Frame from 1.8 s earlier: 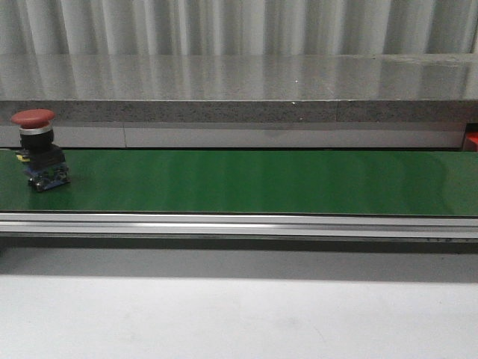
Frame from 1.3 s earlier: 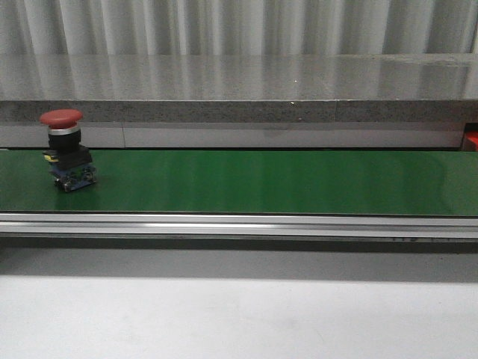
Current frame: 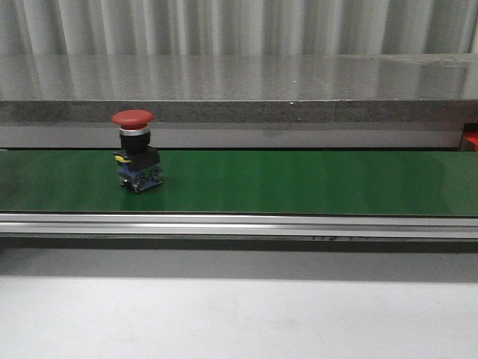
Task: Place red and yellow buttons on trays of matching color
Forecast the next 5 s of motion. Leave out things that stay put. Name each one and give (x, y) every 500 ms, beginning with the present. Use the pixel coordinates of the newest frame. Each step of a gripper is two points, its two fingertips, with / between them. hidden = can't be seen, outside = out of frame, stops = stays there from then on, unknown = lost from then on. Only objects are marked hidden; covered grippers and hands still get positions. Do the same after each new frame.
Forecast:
red mushroom push button: (137, 151) (162, 151) (187, 151) (214, 151) (240, 152) (267, 152) (295, 152) (326, 145) (373, 110) hidden hidden
yellow mushroom push button: hidden hidden hidden hidden (15, 152) (41, 152) (67, 152) (93, 152) (120, 152) (147, 152) (175, 152)
robot's right gripper: outside outside outside outside outside outside outside (335, 115)/(378, 116) (335, 135)/(358, 134) outside outside

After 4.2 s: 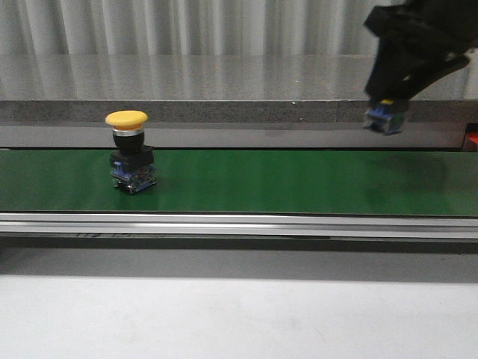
yellow mushroom push button: (131, 152) (158, 152) (186, 153) (214, 153) (238, 153) (266, 153) (295, 153) (324, 154) (354, 144) (375, 129) hidden
robot's right gripper: (384, 87)/(408, 89) outside outside outside outside outside (429, 109)/(474, 111) (335, 153)/(375, 146) (335, 153)/(360, 148) (453, 67)/outside outside

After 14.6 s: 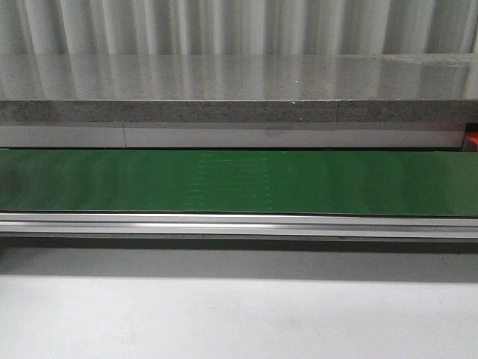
red mushroom push button: hidden hidden hidden (14, 144) (39, 144) (64, 144) (89, 144) (114, 144) (138, 144) (164, 144) (190, 144)

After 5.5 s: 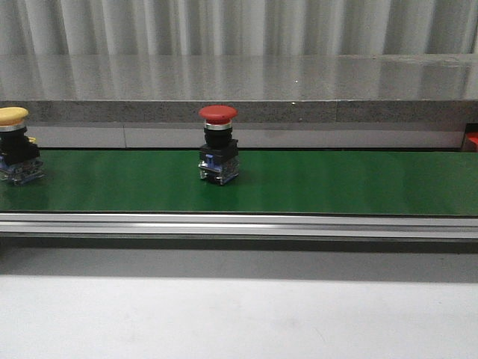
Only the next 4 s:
red mushroom push button: (219, 145) (245, 145) (271, 145) (299, 141) (330, 126) hidden hidden hidden hidden
yellow mushroom push button: (16, 146) (40, 146) (66, 147) (92, 147) (117, 147) (141, 147) (167, 147) (195, 147) (223, 147)
robot's right gripper: outside outside (459, 58)/outside (320, 124)/(370, 120) (301, 132)/(326, 130) (473, 19)/outside outside outside outside

